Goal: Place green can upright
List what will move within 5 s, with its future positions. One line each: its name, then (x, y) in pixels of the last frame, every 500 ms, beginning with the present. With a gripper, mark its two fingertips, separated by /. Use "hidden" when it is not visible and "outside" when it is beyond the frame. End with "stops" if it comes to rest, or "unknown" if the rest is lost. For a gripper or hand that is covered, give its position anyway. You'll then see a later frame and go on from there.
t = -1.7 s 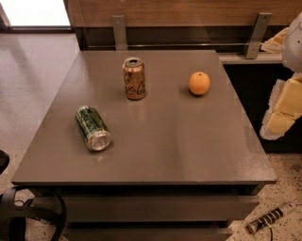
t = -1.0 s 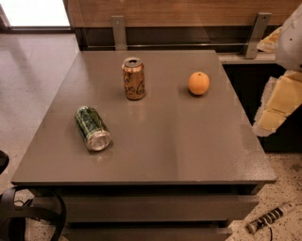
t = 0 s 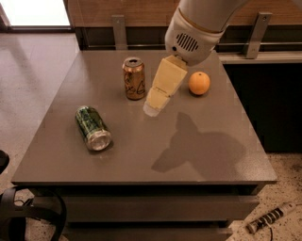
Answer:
robot gripper: (150, 113)/(184, 51) (128, 109)/(178, 58) (116, 105)/(174, 64) (106, 103)/(169, 70) (92, 103)/(160, 76) (77, 103)/(150, 81) (69, 110)/(142, 85) (64, 119)/(136, 89) (59, 128)/(131, 95) (58, 134)/(129, 103) (67, 139)/(125, 113)

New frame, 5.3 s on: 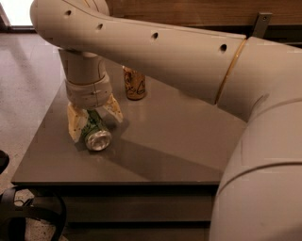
green can: (93, 128) (94, 126) (96, 125) (98, 119) (100, 111) (102, 100) (100, 96) (99, 96) (99, 100) (97, 102) (94, 105)
robot gripper: (76, 141)/(121, 121) (80, 139)/(116, 122) (84, 137)/(112, 123) (86, 133)/(114, 118) (89, 123)/(113, 109) (92, 112)/(110, 98) (91, 107)/(104, 92) (90, 109)/(101, 93) (91, 114)/(100, 95) (92, 117)/(99, 97) (88, 120)/(96, 100)

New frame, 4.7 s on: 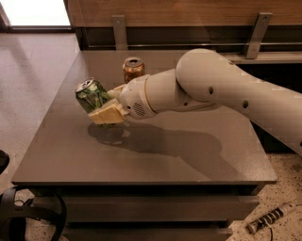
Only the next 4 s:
green can: (96, 103) (93, 106) (88, 108) (84, 109) (86, 111) (93, 115) stops
robot gripper: (91, 118)/(98, 98) (87, 121)/(95, 100) (82, 123)/(90, 102) (77, 123)/(86, 103) (79, 125)/(87, 105) (86, 128)/(93, 109) (88, 129)/(95, 110) stops

